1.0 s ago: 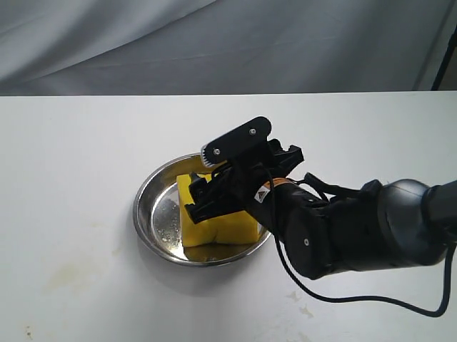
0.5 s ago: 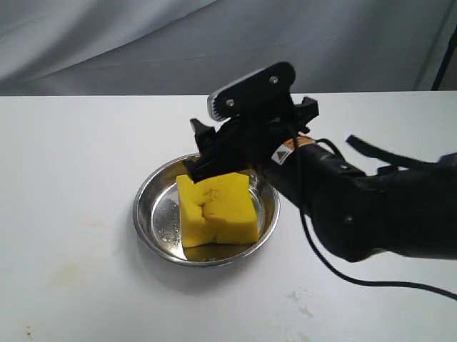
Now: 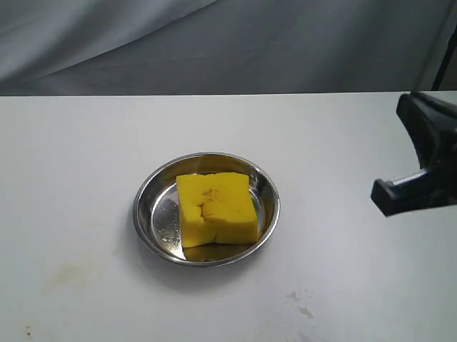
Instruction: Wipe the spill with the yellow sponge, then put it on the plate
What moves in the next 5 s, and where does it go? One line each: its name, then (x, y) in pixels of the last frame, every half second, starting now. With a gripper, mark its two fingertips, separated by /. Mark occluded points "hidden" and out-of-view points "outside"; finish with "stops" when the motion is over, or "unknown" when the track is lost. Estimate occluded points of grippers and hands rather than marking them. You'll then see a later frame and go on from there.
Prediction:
robot's right gripper: (406, 98)/(409, 97) (347, 245)/(347, 245) (347, 246)/(347, 246) (447, 178)/(447, 178) outside outside outside outside stops

